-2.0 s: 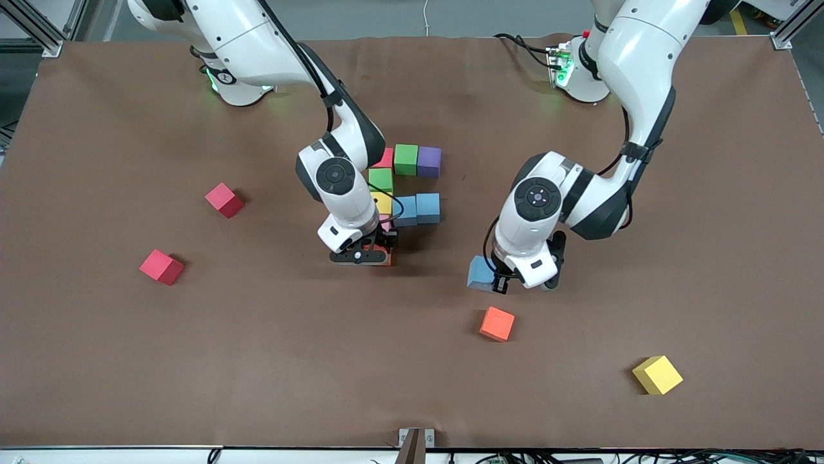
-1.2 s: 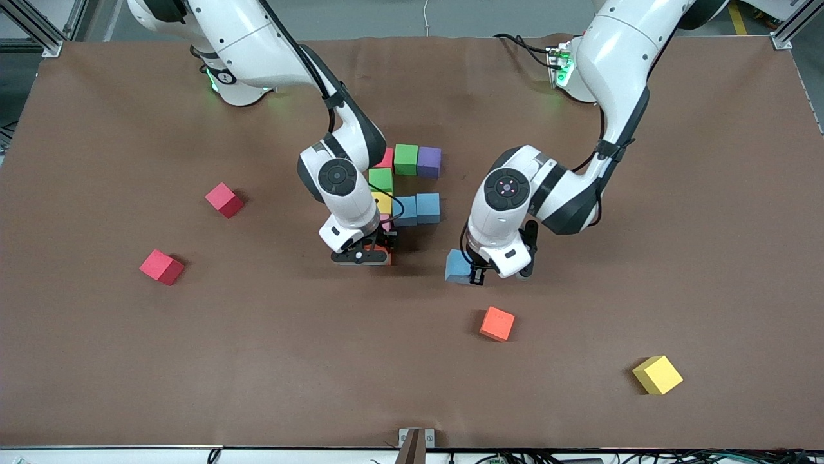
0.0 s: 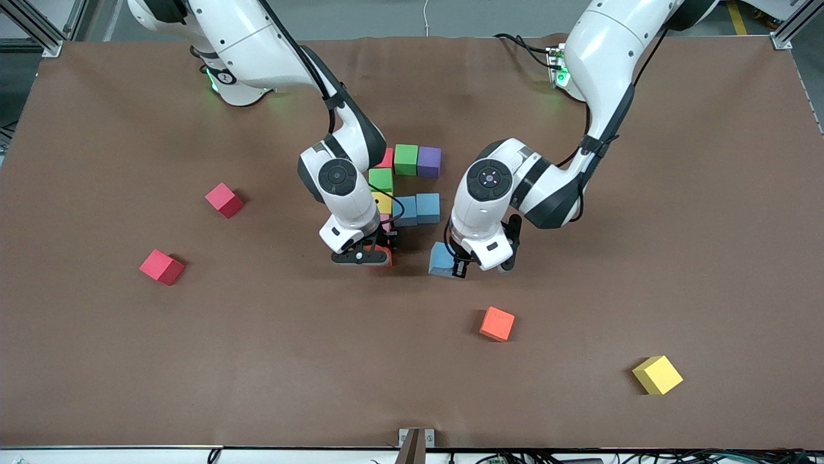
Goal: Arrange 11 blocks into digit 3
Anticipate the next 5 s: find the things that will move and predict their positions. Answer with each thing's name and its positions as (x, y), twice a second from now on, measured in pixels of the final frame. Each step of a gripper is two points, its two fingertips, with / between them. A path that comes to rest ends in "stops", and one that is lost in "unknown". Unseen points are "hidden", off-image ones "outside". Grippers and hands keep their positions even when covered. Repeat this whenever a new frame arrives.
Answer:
blue block: (442, 259) (439, 258) (430, 253) (425, 255) (419, 253) (411, 250) (407, 250) stops
robot's left gripper: (458, 271)/(461, 256) (453, 269)/(457, 253) (444, 264)/(447, 249) (437, 263)/(439, 248) (432, 263)/(434, 248) (422, 257)/(424, 243) (419, 257)/(421, 243) (418, 259)/(420, 245) (417, 261)/(419, 247) (416, 265)/(419, 243) (410, 271)/(414, 241)
robot's right gripper: (363, 251)/(392, 251) (360, 252)/(393, 251) (333, 239)/(370, 241) (235, 243)/(276, 247) (154, 228)/(200, 225) (87, 178)/(137, 170) (70, 173)/(124, 165) (50, 170)/(103, 164) (47, 161)/(101, 155) (48, 192)/(103, 183) (48, 195)/(102, 187)

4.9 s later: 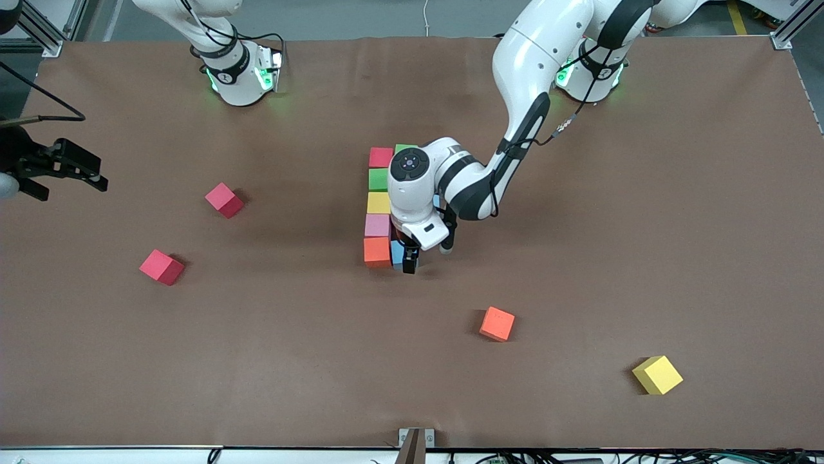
orange block: (497, 324) (497, 324) (497, 324) (497, 324) (497, 324) (497, 324) (497, 322) (494, 322) (477, 309) (461, 278) (453, 256)
robot's left gripper: (411, 270)/(416, 240) (416, 281)/(424, 249) (462, 311)/(471, 277) (506, 331)/(516, 297) (500, 334)/(512, 302) (501, 342)/(513, 310) (498, 342)/(510, 312) (498, 340)/(506, 320) (481, 325)/(486, 305) (467, 287)/(468, 267) (461, 269)/(459, 249)
robot's right gripper: (51, 196)/(105, 187) (40, 194)/(95, 187) (35, 189)/(91, 187) (27, 187)/(84, 184) (31, 175)/(90, 171) stops

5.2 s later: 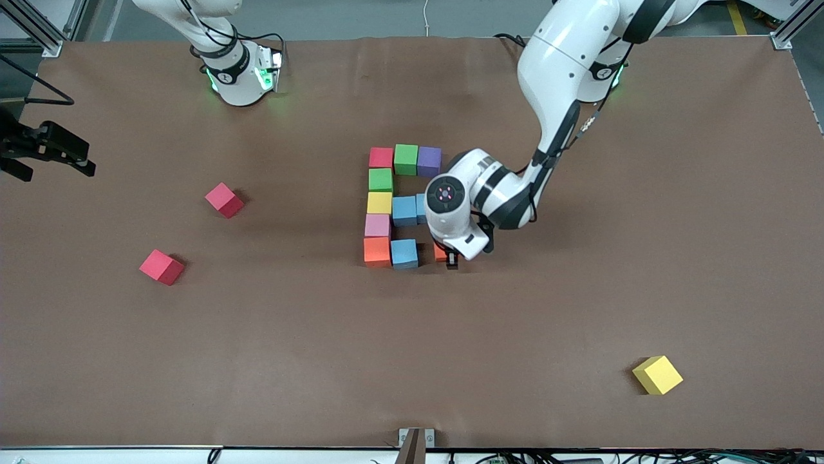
orange block: (447, 249) (441, 250) (435, 251) (430, 252) stops
robot's left gripper: (453, 259)/(453, 239) (445, 259)/(444, 239) (440, 264)/(440, 244) (435, 263)/(435, 244) (432, 266)/(433, 247) (431, 273)/(432, 243) (438, 281)/(438, 248) (508, 303)/(506, 265) (584, 313)/(588, 275) (651, 297)/(670, 264) (701, 262)/(737, 243)

